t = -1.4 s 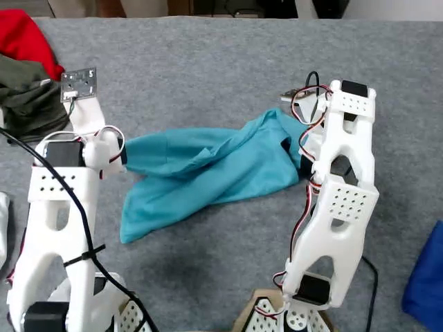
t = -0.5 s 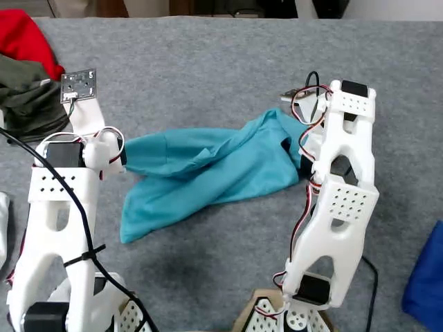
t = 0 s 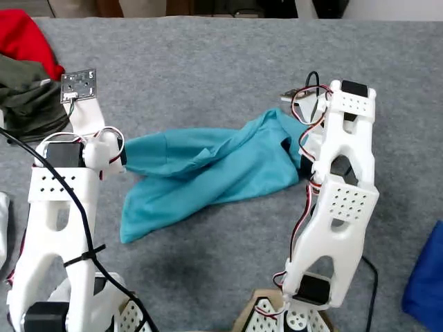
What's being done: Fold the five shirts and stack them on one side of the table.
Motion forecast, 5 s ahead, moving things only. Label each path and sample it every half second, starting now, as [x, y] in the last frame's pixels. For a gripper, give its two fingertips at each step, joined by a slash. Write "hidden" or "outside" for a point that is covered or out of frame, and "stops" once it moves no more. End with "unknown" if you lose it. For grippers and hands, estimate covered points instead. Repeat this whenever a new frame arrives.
left gripper: [122, 166]/[127, 163] [122, 172]/[129, 169] [123, 178]/[131, 175] [123, 182]/[132, 180] [123, 182]/[132, 180] [118, 170]/[126, 169] stops

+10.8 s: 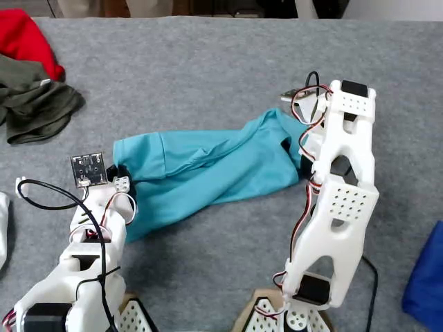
left gripper: [118, 170]/[126, 169] [118, 170]/[126, 169] [118, 170]/[126, 169] [118, 170]/[126, 169] [118, 170]/[126, 169] [118, 170]/[126, 169] [118, 170]/[126, 169] [120, 169]/[128, 169] [123, 169]/[130, 168] [122, 165]/[130, 165] [112, 151]/[119, 151]

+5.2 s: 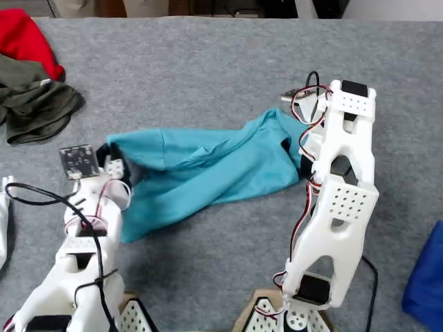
teal shirt: [208, 170] [207, 170] [206, 171] [204, 174] [204, 174] [204, 174] [203, 174] [200, 175] [201, 160] [205, 148] [209, 162]
left gripper: [108, 146]/[115, 145] [106, 156]/[112, 154] [104, 163]/[110, 161] [102, 169]/[107, 167] [102, 169]/[107, 167] [102, 169]/[107, 167] [102, 169]/[107, 167] [102, 169]/[107, 167] [92, 121]/[98, 122] [87, 89]/[92, 95] [126, 84]/[132, 92]
right gripper: [284, 145]/[291, 141] [284, 145]/[291, 141] [293, 151]/[300, 148] [304, 160]/[311, 156] [288, 160]/[296, 156] [288, 160]/[296, 155] [282, 159]/[291, 155] [272, 161]/[280, 158] [316, 130]/[323, 126] [347, 122]/[355, 117] [357, 149]/[377, 136]

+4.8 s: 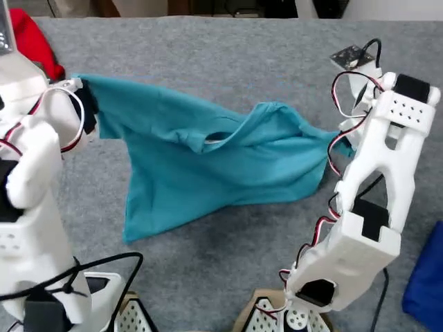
teal shirt: [204, 156] [218, 172] [233, 189] [238, 193] [238, 193] [238, 193] [238, 193] [237, 190] [243, 180] [258, 168] [271, 159]
left gripper: [87, 89]/[93, 96] [190, 92]/[196, 102] [265, 144]/[280, 152] [162, 139]/[218, 133] [103, 168]/[158, 164] [95, 170]/[148, 164] [95, 170]/[148, 164] [95, 170]/[148, 164] [102, 173]/[154, 168] [137, 187]/[185, 189] [174, 195]/[220, 200]
right gripper: [343, 142]/[353, 136] [380, 156]/[409, 138] [410, 159]/[433, 142] [347, 169]/[377, 147] [253, 218]/[284, 194] [245, 251]/[276, 228] [244, 245]/[269, 226] [254, 228]/[261, 223] [284, 179]/[291, 174] [289, 140]/[296, 135] [297, 107]/[304, 103]

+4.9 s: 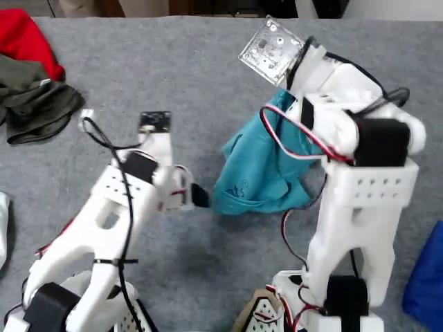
teal shirt: [270, 159] [273, 159] [271, 160] [242, 140] [186, 107] [138, 128] [107, 141] [102, 142] stops
left gripper: [165, 199]/[210, 206] [203, 190]/[246, 194] [212, 205]/[219, 206] [170, 136]/[178, 136] [105, 68]/[113, 67] [85, 93]/[93, 91] [65, 116]/[72, 112] [53, 127]/[59, 124] stops
right gripper: [294, 109]/[301, 104] [308, 104]/[314, 100] [308, 104]/[314, 100] [311, 103]/[318, 99] [315, 103]/[336, 89] [267, 124]/[294, 106] [210, 138]/[240, 119] [159, 145]/[182, 129] [155, 150]/[167, 142] [173, 147]/[180, 143] [179, 138]/[186, 134]

